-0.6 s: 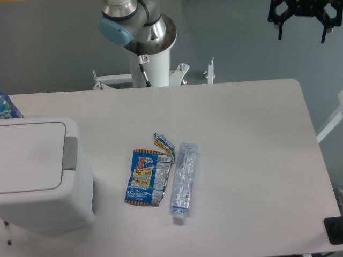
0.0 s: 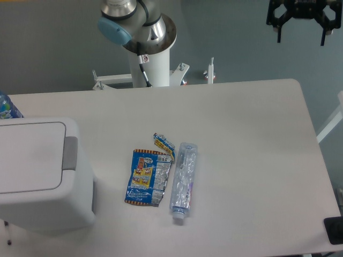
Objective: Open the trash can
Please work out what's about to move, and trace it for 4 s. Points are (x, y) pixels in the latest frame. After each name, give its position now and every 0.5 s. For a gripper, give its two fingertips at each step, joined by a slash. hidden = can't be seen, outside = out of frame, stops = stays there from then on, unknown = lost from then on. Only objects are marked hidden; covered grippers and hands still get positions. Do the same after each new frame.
gripper: (325, 42)/(283, 40) (302, 76)/(259, 80) (224, 119)/(184, 125) (158, 143)/(118, 141) (122, 155)/(80, 151) (117, 159)/(76, 154) (115, 162)/(74, 157) stops

